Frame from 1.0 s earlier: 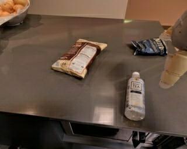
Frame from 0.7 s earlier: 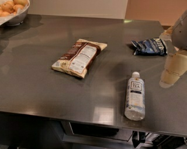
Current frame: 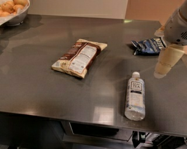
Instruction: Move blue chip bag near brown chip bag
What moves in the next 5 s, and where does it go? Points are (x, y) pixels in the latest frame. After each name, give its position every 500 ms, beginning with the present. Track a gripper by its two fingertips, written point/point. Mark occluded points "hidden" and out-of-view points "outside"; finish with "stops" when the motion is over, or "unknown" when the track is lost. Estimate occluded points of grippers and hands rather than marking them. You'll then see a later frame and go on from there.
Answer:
blue chip bag: (150, 47) (150, 47) (150, 47) (150, 47) (150, 47) (150, 47) (148, 47) (146, 46) (143, 45) (131, 46) (121, 47)
robot gripper: (159, 76)/(156, 34) (157, 66)/(155, 29) (158, 58)/(157, 24) (155, 58)/(155, 27) (151, 58)/(152, 30) (150, 58)/(151, 34) (148, 55)/(149, 37) (146, 51)/(146, 39) (143, 47)/(143, 42) (134, 45)/(134, 41) (125, 45)/(125, 41)

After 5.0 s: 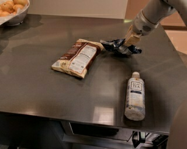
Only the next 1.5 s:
blue chip bag: (121, 47) (114, 50) (112, 51) (111, 62)
robot gripper: (125, 45)/(125, 41) (119, 48)/(119, 43) (117, 49)/(116, 43) (118, 56)/(116, 37)

